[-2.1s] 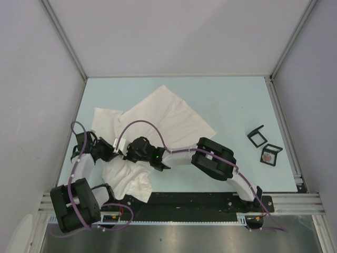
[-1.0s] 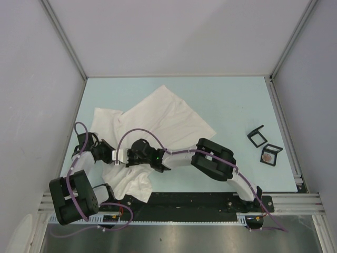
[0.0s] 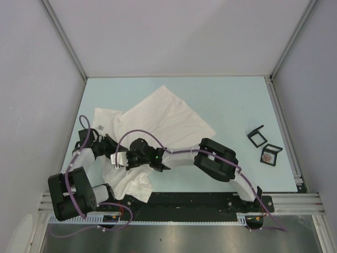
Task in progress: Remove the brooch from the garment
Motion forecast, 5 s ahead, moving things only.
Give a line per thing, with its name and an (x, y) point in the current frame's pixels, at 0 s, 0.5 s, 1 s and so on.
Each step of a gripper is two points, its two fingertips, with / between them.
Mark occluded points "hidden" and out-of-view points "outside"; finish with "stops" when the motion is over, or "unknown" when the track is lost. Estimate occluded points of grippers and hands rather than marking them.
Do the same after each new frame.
round brooch: hidden (125, 154) (125, 156) (126, 156) (130, 154) (136, 154) (135, 155) (134, 154) (132, 155) (123, 156) (119, 149)
robot's left gripper: (127, 150)/(127, 150) (127, 145)/(127, 145) (120, 147)/(125, 141) (117, 155)/(123, 146) (126, 153)/(129, 146) (136, 153)/(138, 144) (126, 146)/(130, 138) (126, 153)/(131, 145) (126, 154)/(131, 146) (119, 152)/(125, 142) (102, 148)/(109, 138)
robot's right gripper: (123, 161)/(123, 161) (128, 163)/(129, 163) (134, 146)/(137, 142) (133, 152)/(137, 148) (135, 151)/(139, 147) (138, 149)/(144, 146) (135, 149)/(140, 149) (136, 154)/(139, 154) (136, 155)/(136, 155) (125, 158)/(125, 158) (121, 149)/(121, 149)

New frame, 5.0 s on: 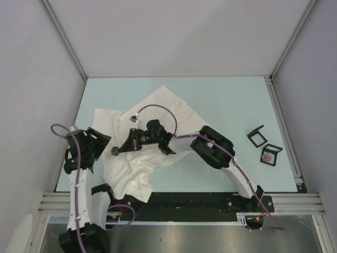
round brooch: (115, 151) (154, 131) hidden hidden hidden (166, 143) (169, 146) (170, 148) stops
robot's left gripper: (102, 148)/(109, 137) (135, 140)/(142, 133) (157, 148)/(162, 140) (164, 148)/(167, 143) (169, 146)/(169, 146) (166, 144)/(166, 144) (168, 147)/(168, 147) (169, 149)/(169, 149) (165, 149)/(166, 152) (167, 147)/(167, 148) (167, 148)/(167, 148)
robot's right gripper: (119, 150)/(119, 150) (164, 134)/(164, 134) (175, 149)/(175, 149) (173, 146)/(173, 146) (172, 149)/(172, 148) (180, 156)/(187, 150) (180, 143)/(184, 141) (172, 146)/(173, 145) (172, 148)/(172, 148) stops

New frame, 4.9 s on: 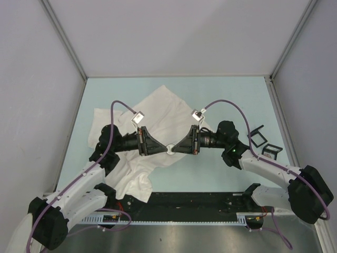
robot's right gripper: (172, 149)/(172, 149) (171, 149)/(172, 147) (169, 150)/(170, 149) (169, 150)/(170, 148) (170, 149)/(172, 147) (168, 148)/(169, 147) (168, 149)/(168, 149) (168, 151)/(168, 151) (168, 152)/(168, 152) (166, 153)/(166, 152) (164, 151)/(165, 148)

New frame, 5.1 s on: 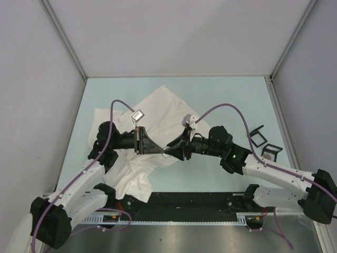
round brooch: (166, 153) (161, 176) (156, 198) hidden hidden hidden (157, 191) hidden hidden (161, 182) (161, 182)
robot's left gripper: (165, 150)/(165, 150) (167, 148)/(167, 148) (156, 151)/(161, 151) (134, 154)/(142, 150) (133, 157)/(141, 152) (137, 156)/(144, 152) (148, 156)/(154, 153) (137, 158)/(145, 153) (136, 158)/(144, 153) (136, 158)/(144, 153) (149, 164)/(156, 163)
robot's right gripper: (164, 151)/(166, 147) (172, 162)/(175, 157) (171, 172)/(178, 165) (150, 196)/(158, 183) (154, 204)/(159, 192) (155, 192)/(159, 186) (162, 173)/(169, 165) (152, 197)/(160, 183) (154, 194)/(158, 186) (160, 182)/(160, 182) (167, 166)/(175, 161)

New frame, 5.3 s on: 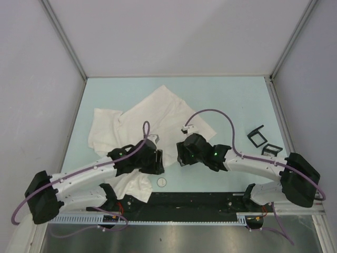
robot's left gripper: (153, 169)/(163, 170) (157, 177)/(169, 180) (158, 179)/(168, 182) (162, 179)/(168, 181) (158, 170)/(165, 171) (153, 183)/(164, 187) (156, 183)/(166, 187) (156, 186)/(165, 190) (158, 187)/(166, 190) (161, 181)/(167, 183) (159, 174)/(168, 178)
robot's right gripper: (178, 159)/(188, 156) (191, 155)/(202, 153) (192, 156)/(203, 154) (191, 157)/(202, 155) (189, 160)/(199, 157) (186, 163)/(197, 160) (188, 160)/(200, 157) (188, 160)/(200, 157) (189, 160)/(200, 157) (191, 158)/(202, 156) (183, 167)/(193, 168)

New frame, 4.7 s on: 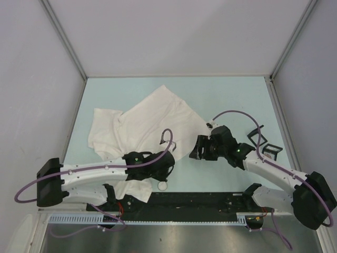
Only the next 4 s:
robot's left gripper: (166, 174)/(167, 174) (156, 178)/(167, 183) (157, 182)/(169, 188) (161, 184)/(167, 187) (165, 180)/(166, 181) (158, 179)/(167, 183) (158, 177)/(167, 182) (158, 178)/(167, 182) (160, 179)/(167, 182)
robot's right gripper: (190, 156)/(199, 157) (181, 171)/(191, 172) (192, 160)/(203, 162) (192, 161)/(203, 163) (182, 168)/(193, 169) (177, 167)/(187, 170) stops

